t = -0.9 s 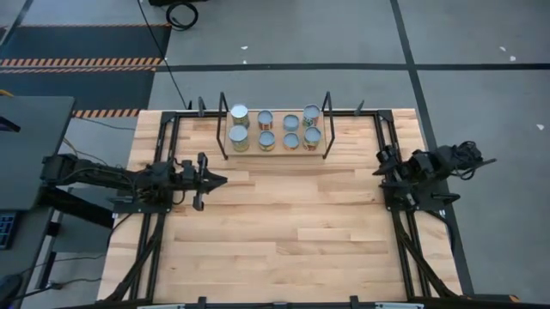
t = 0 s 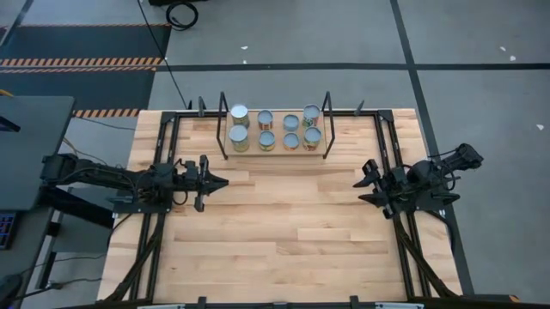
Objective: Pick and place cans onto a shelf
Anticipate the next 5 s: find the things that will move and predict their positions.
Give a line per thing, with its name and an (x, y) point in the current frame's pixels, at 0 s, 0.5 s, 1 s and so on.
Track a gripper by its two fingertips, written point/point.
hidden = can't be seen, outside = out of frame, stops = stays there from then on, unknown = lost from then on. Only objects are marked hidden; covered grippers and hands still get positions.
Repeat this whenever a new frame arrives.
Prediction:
robot's left gripper: (229, 182)/(229, 184) (229, 182)/(229, 184) (229, 182)/(229, 184) (219, 186)/(219, 188) (215, 182)/(215, 184) stops

